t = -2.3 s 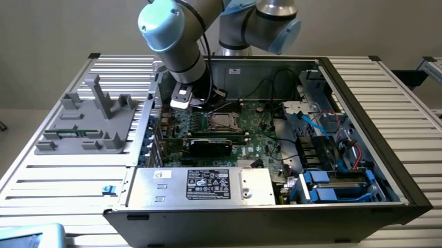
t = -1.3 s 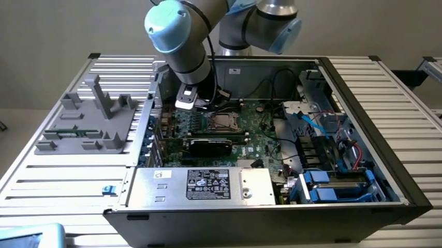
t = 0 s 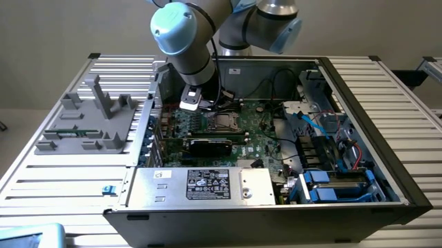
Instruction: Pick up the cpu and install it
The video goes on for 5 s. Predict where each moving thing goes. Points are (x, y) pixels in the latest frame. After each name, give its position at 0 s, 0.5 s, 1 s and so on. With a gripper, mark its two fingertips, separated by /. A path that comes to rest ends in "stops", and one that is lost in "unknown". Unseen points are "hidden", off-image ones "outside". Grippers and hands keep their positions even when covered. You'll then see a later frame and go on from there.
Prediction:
gripper: (218, 109)/(219, 109) (218, 107)/(219, 107) (215, 104)/(216, 104) (212, 104)/(213, 104) stops

